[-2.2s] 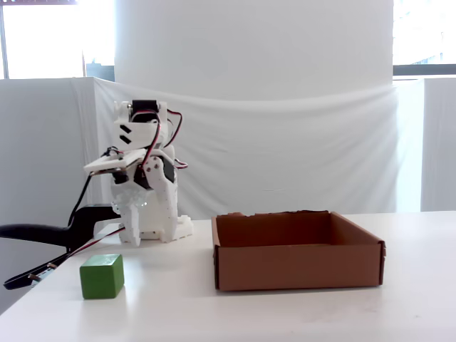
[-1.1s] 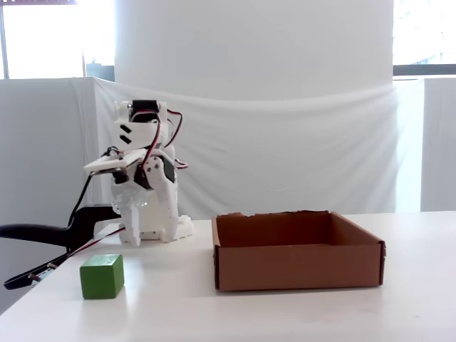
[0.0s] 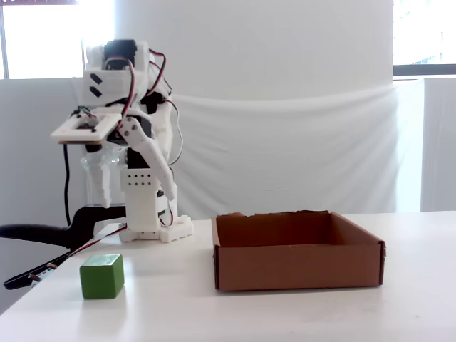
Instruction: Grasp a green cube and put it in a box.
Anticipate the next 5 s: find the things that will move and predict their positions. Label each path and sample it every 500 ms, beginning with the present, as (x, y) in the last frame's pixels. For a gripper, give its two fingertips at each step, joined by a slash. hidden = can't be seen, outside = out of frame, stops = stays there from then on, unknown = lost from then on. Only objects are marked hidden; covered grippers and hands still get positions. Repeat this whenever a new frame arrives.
green cube: (102, 276) (102, 276) (102, 276) (102, 276) (102, 276) (102, 276) (99, 276) (107, 266) (115, 256) (167, 236) (219, 216)
white robot gripper: (107, 207)/(172, 200) (80, 217)/(151, 220) (66, 240)/(139, 237) (71, 267)/(137, 266) (76, 277)/(132, 278) (81, 282)/(127, 284) (81, 286)/(121, 289) (89, 274)/(130, 277) (98, 263)/(138, 265) (151, 244)/(189, 243) (204, 226)/(240, 222)

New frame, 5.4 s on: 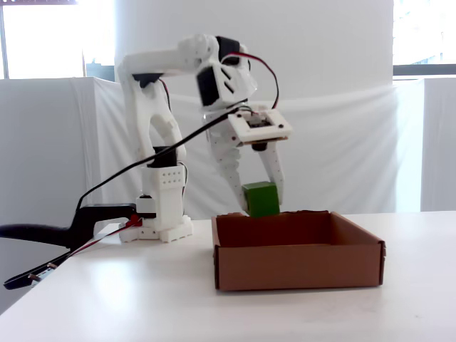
green cube: (261, 199) (255, 237) (254, 244) stops
white robot gripper: (247, 211)/(280, 204) (240, 242)/(273, 238) (234, 234)/(273, 229) (176, 197)/(224, 189) (123, 234)/(163, 234) (123, 249)/(157, 249) (121, 248)/(155, 248) (122, 248)/(156, 247) (125, 247)/(158, 247) stops

